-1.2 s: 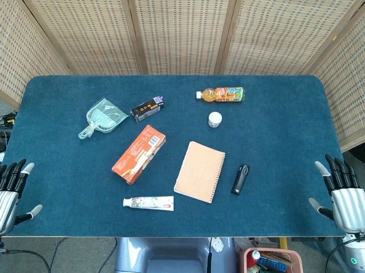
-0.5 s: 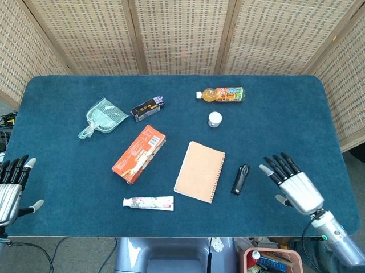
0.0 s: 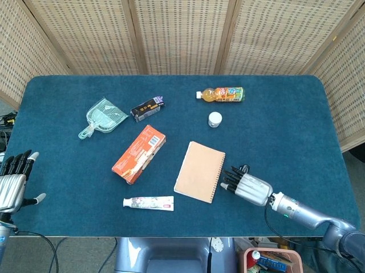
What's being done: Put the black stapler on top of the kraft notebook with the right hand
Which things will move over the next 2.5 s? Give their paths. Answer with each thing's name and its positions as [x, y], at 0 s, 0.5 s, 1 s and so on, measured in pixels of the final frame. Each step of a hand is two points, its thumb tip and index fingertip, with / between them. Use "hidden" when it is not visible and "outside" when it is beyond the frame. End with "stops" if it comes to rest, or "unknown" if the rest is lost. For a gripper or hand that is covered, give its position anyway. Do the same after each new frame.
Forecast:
black stapler: [240, 180] [241, 180] [229, 171] [210, 165] [202, 166] [202, 166]
right robot hand: [242, 193]/[222, 184] [239, 190]/[227, 188] [227, 183]/[216, 182] [209, 179]/[198, 179] [200, 182]/[184, 177] [233, 179]/[211, 161]

